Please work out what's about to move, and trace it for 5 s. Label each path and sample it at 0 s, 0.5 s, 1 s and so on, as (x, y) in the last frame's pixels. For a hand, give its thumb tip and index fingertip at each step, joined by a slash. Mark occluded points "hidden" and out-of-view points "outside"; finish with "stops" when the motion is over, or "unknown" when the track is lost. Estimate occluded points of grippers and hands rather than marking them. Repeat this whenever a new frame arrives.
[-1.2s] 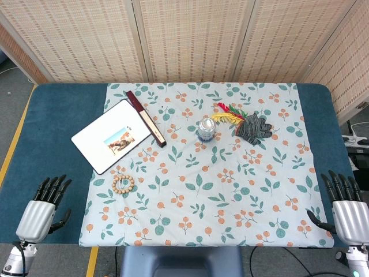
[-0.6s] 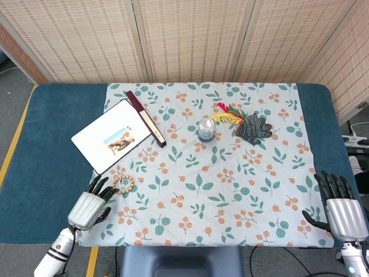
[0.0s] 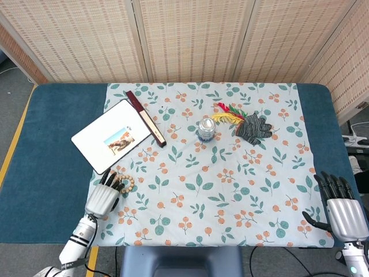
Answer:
wooden bead bracelet: (123, 184) (121, 183) (115, 178) (87, 164) (77, 144) (93, 129) (87, 131) (93, 149) (96, 151) stops
left robot hand: (118, 200)/(123, 185) (119, 196)/(122, 184) (115, 184)/(118, 173) (85, 163)/(90, 160) (67, 143)/(78, 143) (75, 131)/(92, 122) (71, 128)/(84, 126) (80, 140)/(91, 146) (85, 144)/(94, 148) (92, 150)/(97, 149) (92, 148)/(97, 149)
right robot hand: (303, 212)/(315, 175) (302, 213)/(314, 176) (302, 213)/(314, 176) (302, 213)/(314, 176) (301, 214)/(312, 176) (298, 215)/(308, 178) stops

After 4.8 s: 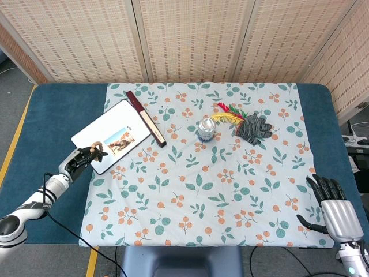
wooden bead bracelet: (97, 151) (97, 152) (97, 153) (99, 155) (99, 152) (95, 153) (96, 156) (97, 157) (102, 164) (118, 183) (130, 195)
left robot hand: (93, 150)/(97, 148) (91, 146)/(97, 150) (93, 151)/(97, 150) (94, 152)/(99, 152) (94, 149)/(99, 151) (84, 145)/(93, 151) (93, 152)/(97, 154) (92, 154)/(98, 155) (98, 162)/(103, 165) (118, 185)/(118, 179) (128, 202)/(128, 192)

